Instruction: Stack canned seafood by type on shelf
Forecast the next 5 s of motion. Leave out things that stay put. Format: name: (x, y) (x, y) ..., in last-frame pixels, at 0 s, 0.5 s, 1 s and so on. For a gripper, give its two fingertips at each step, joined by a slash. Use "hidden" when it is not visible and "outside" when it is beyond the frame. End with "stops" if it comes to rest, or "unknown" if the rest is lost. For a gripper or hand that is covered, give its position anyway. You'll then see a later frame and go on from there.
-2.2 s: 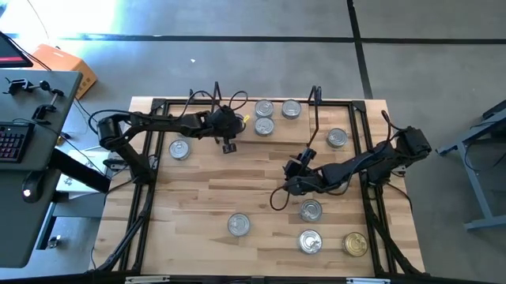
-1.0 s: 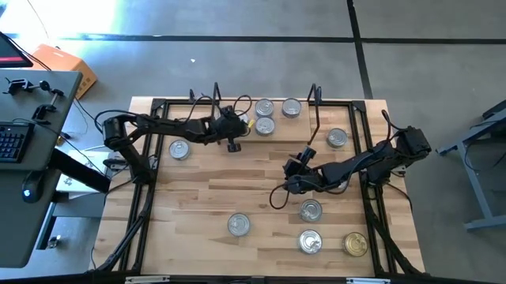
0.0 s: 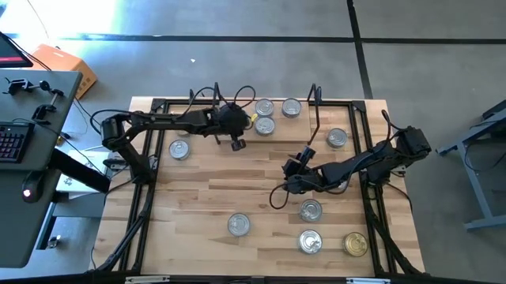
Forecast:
robot's left gripper: (243, 125)/(244, 128) (240, 125)/(240, 125) (236, 119)/(236, 119) (239, 120)/(239, 120) (252, 150)/(252, 150) (253, 178)/(253, 178) (247, 174)/(247, 174) stops
robot's right gripper: (283, 166)/(289, 156) (282, 165)/(288, 155) (281, 166)/(287, 156) (281, 166)/(287, 156) (277, 171)/(282, 161) (273, 177)/(277, 166) (271, 180)/(274, 169) (271, 181)/(274, 170) (282, 181)/(284, 168) (308, 211)/(311, 199) (322, 225)/(325, 213)

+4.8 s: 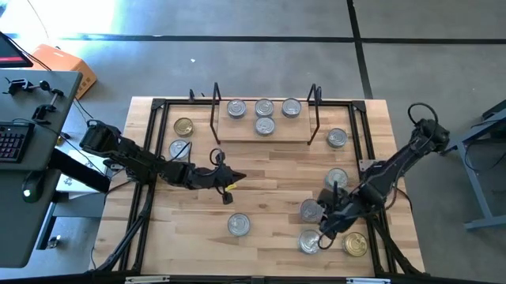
silver can with blue label: (311, 211) (311, 211) (304, 201) (291, 192) (275, 189) (271, 188) (271, 189) (270, 187) (271, 182) (273, 181) (276, 181)
robot's left gripper: (246, 176)/(246, 176) (246, 177)/(246, 177) (248, 176)/(248, 176) (255, 184)/(255, 184) (263, 188)/(261, 193) (264, 187)/(261, 192) (263, 192)/(263, 193) (264, 194)/(264, 194) (271, 185)/(270, 185) (276, 180)/(276, 180) (269, 180)/(266, 187)
robot's right gripper: (320, 223)/(325, 213) (322, 224)/(320, 211) (309, 211)/(308, 207) (296, 203)/(296, 202) (277, 195)/(277, 195) (277, 197)/(277, 197) (277, 198)/(277, 198) (277, 191)/(276, 184) (278, 191)/(277, 181) (274, 185)/(275, 176) (277, 186)/(279, 180)

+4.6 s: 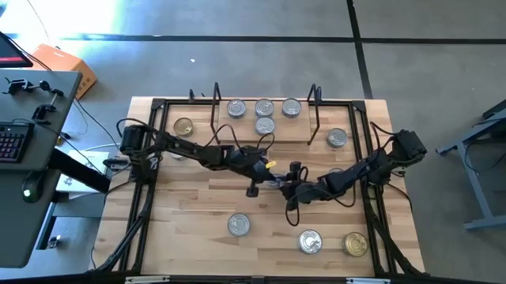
silver can with blue label: (274, 181) (276, 181) (279, 181) (278, 182) (275, 184) (274, 183) (275, 180) (283, 171) (288, 146) (289, 133) (291, 131)
robot's left gripper: (275, 180)/(275, 180) (269, 179)/(267, 187) (269, 174)/(268, 182) (270, 173)/(269, 185) (274, 173)/(271, 189) (270, 179)/(269, 186) (272, 175)/(272, 182) (270, 171)/(270, 180) (260, 167)/(263, 178) stops
robot's right gripper: (275, 183)/(276, 178) (278, 186)/(280, 180) (279, 185)/(281, 179) (279, 184)/(281, 178) (273, 189)/(274, 182) (273, 191)/(276, 177) (273, 185)/(274, 171) (276, 180)/(276, 173) (290, 144)/(292, 138) (288, 135)/(289, 130) (287, 138)/(288, 124)

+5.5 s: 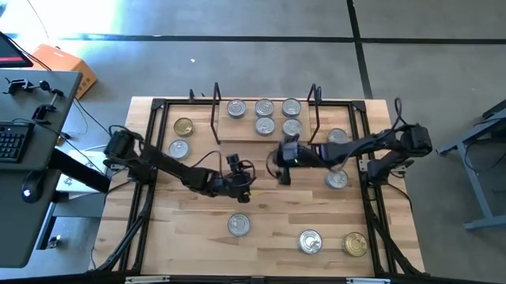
robot's left gripper: (253, 167)/(256, 176) (231, 174)/(234, 185) (218, 160)/(223, 169) (216, 158)/(222, 167) (216, 156)/(222, 165) (216, 157)/(222, 165) (219, 156)/(225, 165) stops
robot's right gripper: (268, 170)/(270, 156) (269, 189)/(272, 175) (267, 183)/(271, 169) (266, 183)/(270, 169) (273, 187)/(277, 174) (320, 220)/(323, 208) (325, 190)/(329, 184) (333, 148)/(335, 147) (336, 143)/(336, 143) (323, 169)/(323, 169) (319, 164)/(319, 164)

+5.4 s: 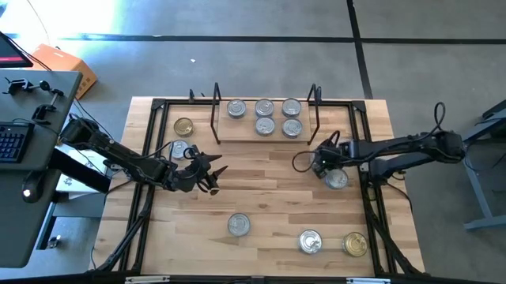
silver can with green label: (321, 161) (276, 178) (245, 183) (245, 182) (247, 179) (245, 178) (244, 177) (242, 176) (244, 177) stops
robot's left gripper: (222, 156)/(228, 166) (222, 156)/(228, 166) (230, 178)/(232, 188) (237, 191)/(237, 196) (227, 165)/(229, 170) (240, 182)/(240, 188) (243, 182)/(243, 188) (245, 185)/(245, 185) (248, 188)/(248, 188) (250, 185)/(250, 185) (251, 178)/(251, 184)
robot's right gripper: (324, 163)/(324, 163) (278, 174)/(278, 174) (247, 165)/(247, 165) (259, 177)/(259, 177) (258, 193)/(258, 193) (258, 185)/(258, 185) (256, 186)/(256, 186) (262, 183)/(263, 181) (263, 189)/(260, 176) (254, 184)/(254, 174) (257, 173)/(259, 167)

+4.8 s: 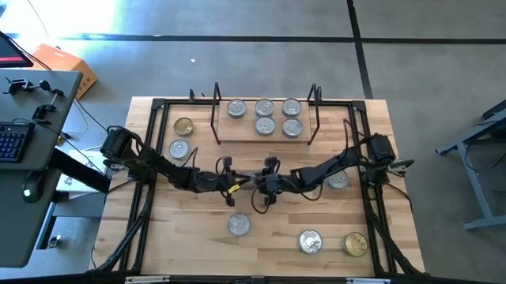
silver can with green label: (247, 178) (248, 176) (249, 174) (246, 175) (244, 178) (246, 180) (248, 183) (245, 185) (244, 186) stops
robot's left gripper: (250, 179)/(250, 181) (254, 167)/(255, 180) (252, 167)/(252, 176) (245, 165)/(247, 171) (243, 175)/(243, 182) (245, 172)/(245, 183) (250, 171)/(251, 186) (250, 178)/(250, 188) (245, 180)/(245, 186) (238, 176)/(238, 182) (244, 184)/(243, 190)
robot's right gripper: (255, 179)/(255, 173) (255, 174)/(256, 168) (255, 176)/(255, 170) (261, 183)/(263, 172) (245, 188)/(246, 175) (246, 185)/(247, 179) (250, 186)/(251, 180) (247, 187)/(248, 181) (249, 190)/(249, 182) (256, 190)/(256, 181) (264, 188)/(265, 179)

